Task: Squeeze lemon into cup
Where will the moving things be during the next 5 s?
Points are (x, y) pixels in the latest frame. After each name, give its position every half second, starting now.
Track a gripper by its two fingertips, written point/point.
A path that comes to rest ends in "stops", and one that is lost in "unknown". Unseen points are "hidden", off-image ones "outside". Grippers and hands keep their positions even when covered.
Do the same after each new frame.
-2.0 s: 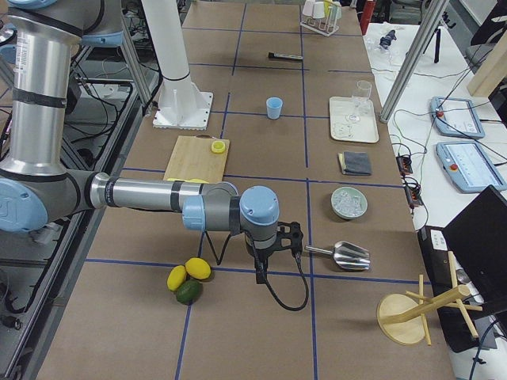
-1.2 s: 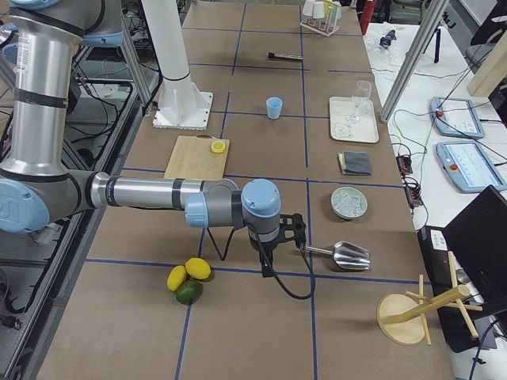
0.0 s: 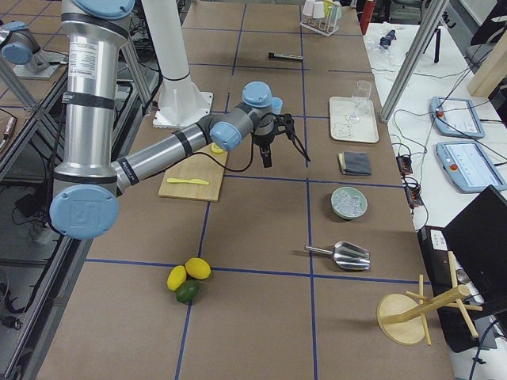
robot's right gripper: (264, 146)/(268, 166) (247, 133)/(248, 150) (231, 133)/(231, 149) (222, 135)/(223, 150) (221, 138)/(222, 152) (220, 141)/(221, 155) stops

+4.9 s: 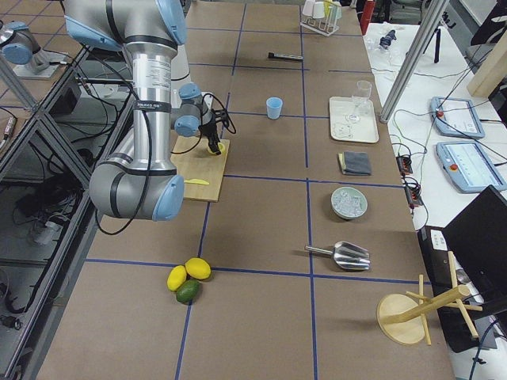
yellow lemon slice: (218, 146) (218, 146) (218, 146) (218, 146) (219, 144) (221, 138) (226, 125) (231, 113) (248, 103) (261, 95) (268, 94)
robot's right gripper: (218, 144)/(219, 154) (218, 144)/(219, 154) (218, 145)/(219, 153) (219, 144)/(219, 151) (220, 143)/(220, 150) (223, 140)/(223, 145) (225, 131)/(225, 136) (232, 112)/(232, 117) (248, 100)/(247, 105) (266, 94)/(266, 98) (278, 90)/(277, 94)

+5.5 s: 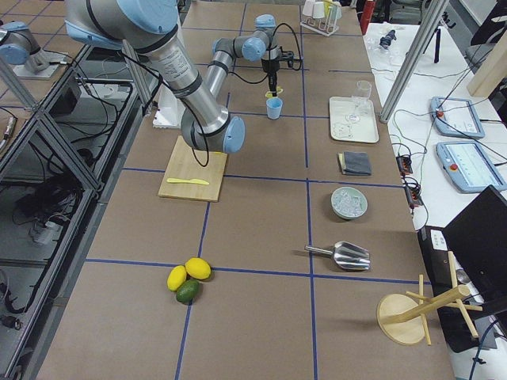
robot's left gripper: outside outside outside outside outside outside outside outside outside outside/(301, 1) (303, 15)/(298, 21)
robot's right gripper: (275, 93)/(275, 97) (271, 94)/(271, 99) (272, 94)/(272, 99) (275, 94)/(275, 99) (275, 92)/(275, 99) (275, 92)/(275, 99) (277, 91)/(279, 102) (293, 116)/(301, 129) (296, 180)/(302, 199) (285, 224)/(288, 248) (270, 239)/(273, 265)

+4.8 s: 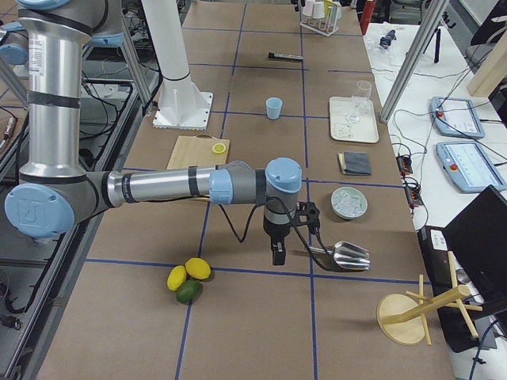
metal muddler with black tip: (285, 56) (285, 56) (285, 56) (285, 56) (285, 56) (285, 56) (285, 56) (287, 54) (292, 49) (295, 43) (297, 36)
robot's left gripper: (304, 7)/(298, 12) (299, 27)/(296, 33) (297, 44)/(296, 47) (297, 52)/(296, 56) (295, 56)/(294, 60) (295, 57)/(293, 60) (294, 57)/(293, 60) (294, 57)/(293, 60) (296, 54)/(295, 56) (306, 43)/(303, 45) (305, 31)/(300, 33)
robot's right gripper: (274, 237)/(277, 262) (267, 241)/(270, 268) stops

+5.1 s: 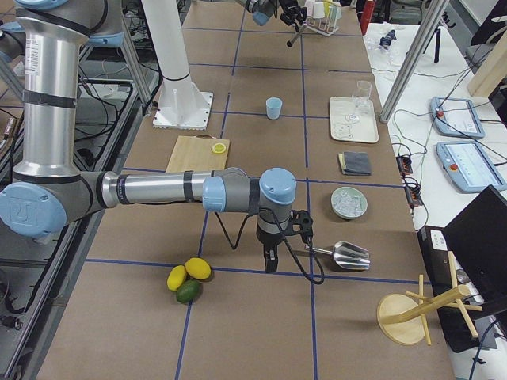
metal muddler with black tip: (297, 35) (293, 36) (281, 59) (279, 69) (278, 77) (277, 83) (277, 89) (277, 92) (278, 88) (278, 83) (281, 79)
robot's left gripper: (304, 31)/(299, 32) (297, 32)/(292, 34) (286, 51)/(280, 51) (283, 63)/(278, 64) (283, 69)/(278, 71) (285, 74)/(280, 76) (284, 80)/(279, 81) (282, 86)/(278, 88) (282, 86)/(277, 88) (282, 78)/(277, 79) (287, 71)/(282, 73)

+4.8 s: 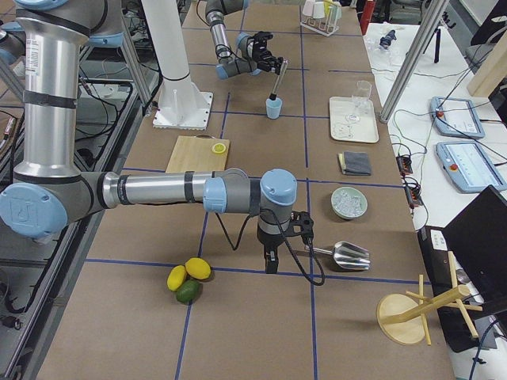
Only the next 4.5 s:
metal muddler with black tip: (279, 81) (283, 77) (288, 73) (290, 62) (292, 48) (288, 50) (283, 53) (281, 55) (280, 58) (280, 59)
robot's left gripper: (284, 72)/(279, 73) (288, 72)/(284, 74) (295, 70)/(290, 72) (302, 58)/(298, 60) (302, 50)/(300, 52) (296, 50)/(295, 53) (292, 51)/(292, 54) (288, 58)/(287, 61) stops

